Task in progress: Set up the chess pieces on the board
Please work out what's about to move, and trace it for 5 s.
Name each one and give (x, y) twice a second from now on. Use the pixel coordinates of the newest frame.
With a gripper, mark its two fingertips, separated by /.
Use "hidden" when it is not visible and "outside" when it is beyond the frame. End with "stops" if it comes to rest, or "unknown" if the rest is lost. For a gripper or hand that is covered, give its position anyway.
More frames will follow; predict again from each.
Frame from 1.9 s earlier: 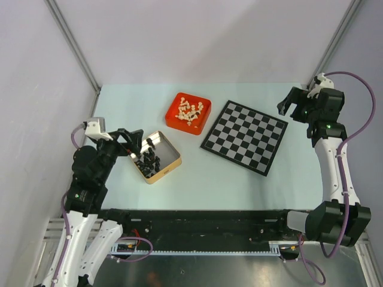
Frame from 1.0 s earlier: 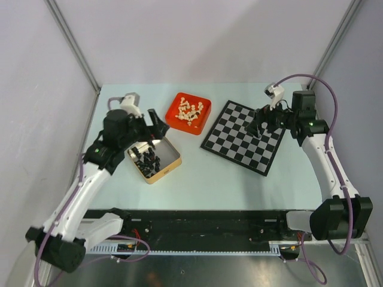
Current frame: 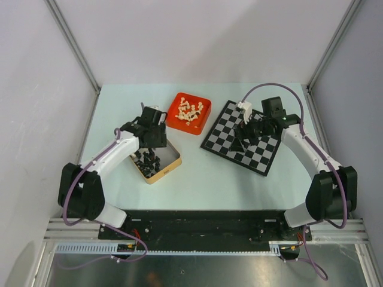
black chess piece: (151, 153) (151, 153) (151, 153) (152, 152) (153, 147) (199, 143) (229, 148) (234, 151) stops
robot's left gripper: (149, 145)/(163, 144) (145, 149)/(155, 149) (147, 150)/(154, 149) (149, 149)/(151, 149) (152, 142)/(154, 142) (196, 134)/(198, 134) (233, 146)/(235, 147) (232, 146)/(234, 147) stops
robot's right gripper: (229, 149)/(237, 139) (228, 150)/(236, 140) (228, 150)/(236, 140) (228, 150)/(236, 140) (228, 150)/(236, 141) (240, 143)/(251, 135) (258, 136)/(270, 131) stops

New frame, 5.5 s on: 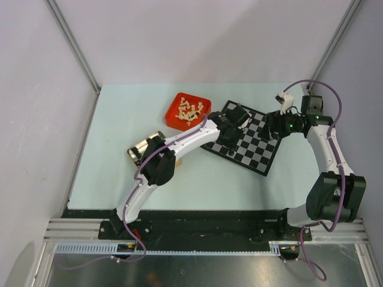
black chess piece: hidden hidden hidden hidden (146, 157) (146, 157) (146, 157) (146, 157) (145, 155) (166, 152) (194, 147)
robot's left gripper: (231, 148)/(232, 149) (230, 148)/(234, 150) (229, 146)/(238, 151) (221, 129)/(235, 134) (165, 139)/(180, 139) (137, 155)/(149, 152) (141, 158)/(148, 157) (143, 158)/(147, 157) (144, 158)/(145, 157) (143, 150)/(144, 150) (177, 137)/(178, 137)
robot's right gripper: (259, 135)/(272, 130) (259, 135)/(272, 130) (259, 135)/(272, 130) (257, 135)/(268, 128) (237, 147)/(245, 136) (233, 151)/(239, 140) (233, 152)/(240, 140) (233, 152)/(240, 140) (235, 151)/(242, 140) (236, 150)/(243, 139) (238, 147)/(247, 138)

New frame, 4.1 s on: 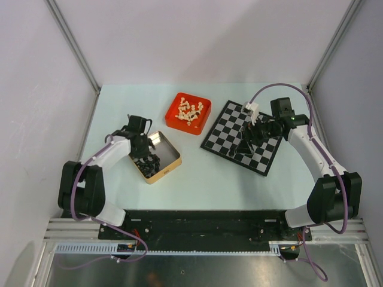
black chess piece: (145, 155) (172, 151) (199, 147) (222, 143) (224, 146) stops
robot's left gripper: (144, 156)/(145, 156) (146, 148)/(147, 148) (196, 139)/(197, 139) (222, 141)/(222, 141) (223, 145)/(224, 145) (224, 147)/(224, 147) stops
robot's right gripper: (235, 151)/(242, 140) (236, 150)/(243, 139) (241, 145)/(250, 136) (245, 142)/(255, 134) (247, 141)/(257, 134) stops

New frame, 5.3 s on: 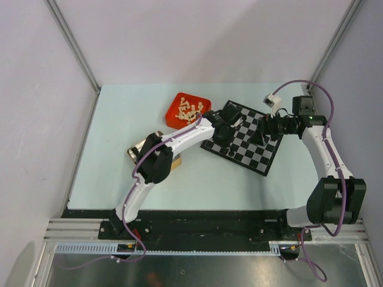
black chess pawn: hidden hidden hidden (157, 159) (157, 159) (157, 159) (157, 159) (157, 158) (158, 153) (170, 140) (208, 143)
robot's left gripper: (224, 147)/(226, 148) (222, 147)/(227, 149) (223, 140)/(230, 143) (196, 116)/(214, 120) (130, 136)/(148, 131) (111, 145)/(129, 137) (108, 148)/(127, 141) (107, 148)/(126, 142) (110, 149)/(129, 143) (123, 152)/(139, 146) (134, 151)/(148, 145)
robot's right gripper: (248, 140)/(258, 133) (248, 140)/(258, 133) (248, 140)/(258, 133) (233, 151)/(240, 137) (185, 155)/(187, 142) (155, 160)/(159, 151) (156, 157)/(158, 151) (156, 158)/(158, 154) (158, 154)/(159, 154) (165, 134)/(165, 133) (221, 124)/(221, 123)

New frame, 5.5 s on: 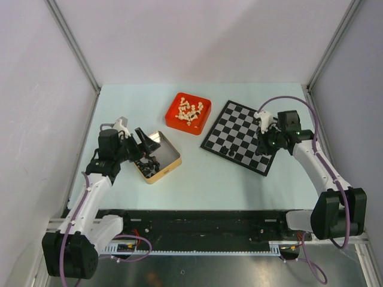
black chess pawn: (259, 154) (264, 157) stops
robot's left gripper: (146, 151)/(159, 145) (148, 154)/(161, 147) (148, 155)/(161, 148) (148, 155)/(161, 149) (148, 155)/(161, 148) (148, 155)/(161, 148) (148, 155)/(161, 148) (148, 155)/(161, 149) (148, 153)/(163, 148) (147, 159)/(156, 152) (151, 158)/(158, 153)
robot's right gripper: (258, 150)/(259, 150) (264, 154)/(265, 153) (266, 155)/(266, 155) (265, 156)/(266, 156) (265, 157)/(266, 157) (265, 157)/(266, 156) (264, 158)/(267, 156) (264, 156)/(272, 152) (250, 146)/(258, 140) (246, 149)/(254, 142) (247, 149)/(255, 142)

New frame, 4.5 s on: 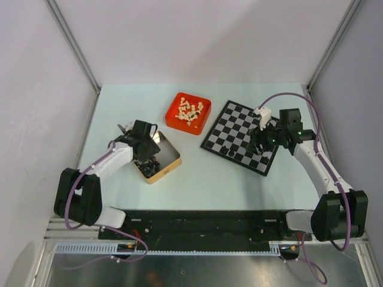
black chess piece: (152, 156) (152, 156) (152, 156) (161, 152) (174, 145) (195, 143) (213, 146) (215, 146) (221, 146) (231, 148) (239, 154)
robot's left gripper: (147, 159)/(157, 152) (151, 158)/(157, 152) (151, 160)/(158, 154) (151, 158)/(155, 155) (158, 147)/(163, 148) (200, 151)/(202, 154) (213, 149)/(215, 153) (216, 150)/(218, 154) (205, 141)/(216, 155) (160, 135)/(177, 140) (155, 140)/(172, 142)
robot's right gripper: (246, 149)/(254, 142) (247, 149)/(255, 142) (247, 148)/(255, 142) (248, 148)/(255, 143) (234, 151)/(240, 144) (219, 143)/(222, 139) (215, 143)/(218, 142) (213, 143)/(213, 143) (216, 142)/(217, 142) (233, 143)/(234, 142) (241, 155)/(242, 154)

